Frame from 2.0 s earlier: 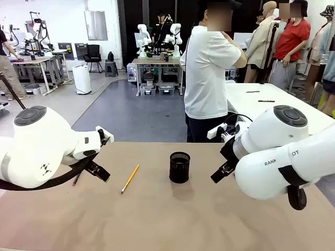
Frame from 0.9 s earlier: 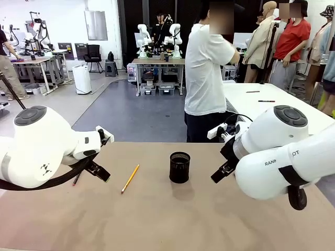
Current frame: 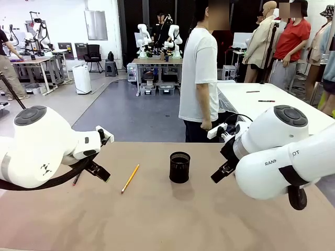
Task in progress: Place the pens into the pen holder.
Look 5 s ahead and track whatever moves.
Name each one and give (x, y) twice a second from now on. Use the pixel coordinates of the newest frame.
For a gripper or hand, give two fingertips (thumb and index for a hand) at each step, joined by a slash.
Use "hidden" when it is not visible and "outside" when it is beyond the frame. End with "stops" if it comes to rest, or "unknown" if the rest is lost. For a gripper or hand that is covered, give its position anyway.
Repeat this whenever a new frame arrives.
hand on the left: (211, 128)/(208, 130) (214, 128)/(210, 130) (219, 126)/(217, 128) (223, 127)/(220, 129) (224, 130)/(221, 132) (222, 130)/(219, 132) (218, 129)/(216, 131) stops
robot's left gripper: (106, 180)/(90, 169) (106, 180)/(90, 169) (108, 188)/(93, 176) (111, 171)/(101, 158) (95, 152)/(89, 139) (86, 126)/(79, 115) (79, 116)/(72, 105) (77, 113)/(69, 102) stops
robot's right gripper: (230, 167)/(213, 179) (230, 167)/(213, 180) (223, 171)/(206, 183) (221, 165)/(207, 177) (235, 141)/(224, 151) (253, 124)/(244, 134) (275, 112)/(267, 121) (279, 102)/(272, 110) stops

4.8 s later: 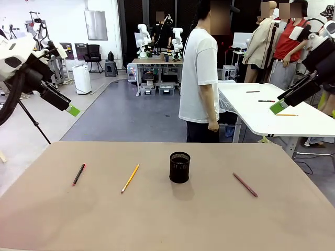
brown pen: (253, 92) (253, 92) (253, 92) (254, 89) (247, 80) (231, 80) (233, 84) (236, 89) (235, 92) stops
black pen with red cap: (266, 101) (266, 101) (266, 101) (266, 101) (266, 101) (266, 101) (266, 101) (266, 101) (265, 100) (256, 97) (246, 94)
hand on the left: (218, 130)/(215, 131) (214, 131)/(210, 132) (208, 132)/(205, 133) (205, 130)/(202, 132) (221, 108)/(220, 110) (233, 81)/(233, 85) (236, 82)/(236, 88) (240, 85)/(241, 92) (240, 88)/(241, 94) stops
hand on the right: outside outside (244, 87)/(248, 88) (250, 88)/(253, 89) (244, 80)/(247, 80) (230, 79)/(233, 79) (231, 83)/(234, 84) (243, 90)/(246, 91) (258, 96)/(262, 97) (250, 94)/(254, 95) (242, 92)/(245, 93)
robot's left gripper: (77, 113)/(70, 102) (77, 113)/(70, 102) (78, 114)/(70, 103) (82, 128)/(69, 118) (68, 142)/(49, 133) (70, 141)/(51, 133) (70, 144)/(50, 136) (74, 162)/(54, 155) (80, 170)/(60, 165) (87, 170)/(68, 168) (92, 170)/(73, 168)

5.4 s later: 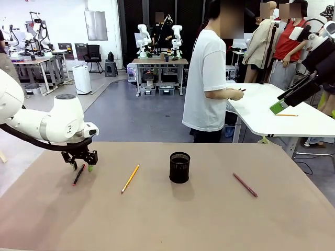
black pen with red ends: (79, 175) (78, 175) (85, 166) (94, 153) (104, 139) (109, 131) (111, 131) (128, 129) (146, 128) (149, 131) (150, 133)
brown pen: (237, 92) (233, 91) (234, 87) (236, 82) (233, 81) (232, 81) (231, 82) (220, 88) (208, 95) (214, 102) (226, 109)
black pen with red cap: (239, 92) (233, 92) (234, 87) (236, 82) (234, 82) (233, 82) (232, 83) (220, 89) (205, 96) (188, 103) (170, 110)
yellow pencil: (287, 115) (287, 115) (262, 99) (237, 82) (233, 82) (232, 83) (231, 84) (220, 89) (208, 96) (215, 102) (226, 109)
hand on the left: (242, 92)/(243, 95) (235, 90)/(235, 93) (237, 87)/(238, 90) (239, 83)/(241, 87) (231, 88)/(231, 92) (227, 97)/(226, 102) (231, 92)/(230, 97) (221, 92)/(220, 96) (206, 95)/(204, 99) (187, 99)/(186, 104) (167, 102)/(167, 108)
hand on the right: (235, 90)/(238, 91) (273, 112)/(277, 112) (257, 99)/(261, 99) (234, 81)/(236, 82) (232, 81)/(234, 83) (234, 81)/(234, 84) (233, 82)/(234, 85) (221, 87)/(222, 91) (207, 94)/(207, 99) (213, 101)/(213, 105) (224, 107)/(223, 112)
robot's left gripper: (89, 170)/(75, 169) (83, 170)/(79, 170) (86, 168)/(83, 168) (102, 144)/(100, 145) (109, 132)/(108, 131) (112, 123)/(112, 123) (114, 123)/(114, 123) (134, 125)/(134, 124) (147, 122)/(147, 120) (157, 126)/(156, 124) (153, 127)/(153, 126)

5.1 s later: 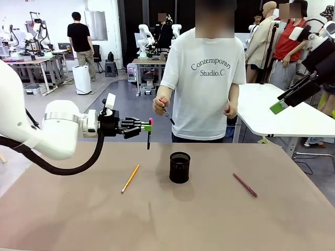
black pen with red ends: (150, 134) (131, 132) (126, 132) stops
brown pen: (228, 110) (227, 110) (216, 111) (202, 112) (187, 115) (175, 137) (174, 158) (176, 165) stops
black pen with red cap: (167, 112) (174, 146) (177, 162) (177, 167) stops
yellow pencil: (229, 110) (228, 110) (217, 112) (204, 112) (213, 118) (223, 119) (217, 117) (204, 116) (186, 119) (169, 142) (174, 162)
hand on the left: (163, 103)/(163, 109) (173, 136)/(172, 142) (179, 126)/(175, 134) (190, 114)/(187, 120) (182, 108)/(179, 112) (173, 130)/(170, 134) (183, 130)/(181, 136) (193, 115)/(191, 122) (184, 116)/(182, 120) (165, 130)/(161, 134) (167, 137)/(159, 143)
hand on the right: (227, 109)/(225, 113) (226, 108)/(224, 113) (215, 110)/(213, 115) (203, 111)/(201, 116) (212, 116)/(210, 122) (222, 118)/(221, 123) (217, 115)/(215, 119) (204, 114)/(202, 118) (203, 119)/(202, 127) (219, 135)/(221, 142) (225, 139)/(226, 143)
robot's left gripper: (150, 128)/(150, 127) (132, 127)/(132, 125) (126, 126)/(126, 124) stops

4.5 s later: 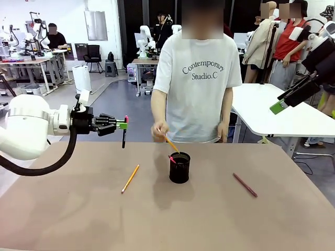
black pen with red ends: (125, 132) (125, 132) (127, 132) (129, 131) (134, 132) (150, 134) (166, 137) (175, 140) (182, 144) (178, 154) (177, 163)
yellow pencil: (169, 142) (174, 162) stops
hand on the left: (165, 130)/(161, 134) (167, 137)/(159, 143) (168, 138)/(161, 142) (169, 139)/(164, 141) (169, 140)/(166, 141) outside outside outside outside outside outside
hand on the right: (219, 135)/(221, 142) (225, 139)/(226, 143) (225, 139)/(226, 143) (225, 140)/(227, 143) (226, 140)/(227, 144) outside outside outside outside outside outside
robot's left gripper: (127, 126)/(127, 124) (127, 126)/(127, 124) (127, 126)/(127, 124) (126, 126)/(126, 124) (137, 126)/(137, 124) (155, 130)/(156, 128) (168, 133)/(169, 131) (175, 131)/(176, 129) (183, 138)/(183, 137) (180, 138)/(181, 134) (177, 139)/(178, 130)

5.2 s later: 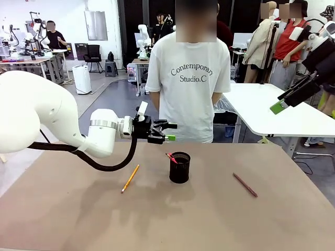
robot's left gripper: (175, 138)/(177, 127) (166, 134)/(167, 122) (136, 135)/(137, 123) (113, 132)/(112, 121) (97, 132)/(98, 121) (98, 133)/(98, 122) (102, 143)/(99, 133) (109, 153)/(98, 145) (118, 160)/(105, 151) (131, 163)/(115, 157) (130, 162)/(114, 156)

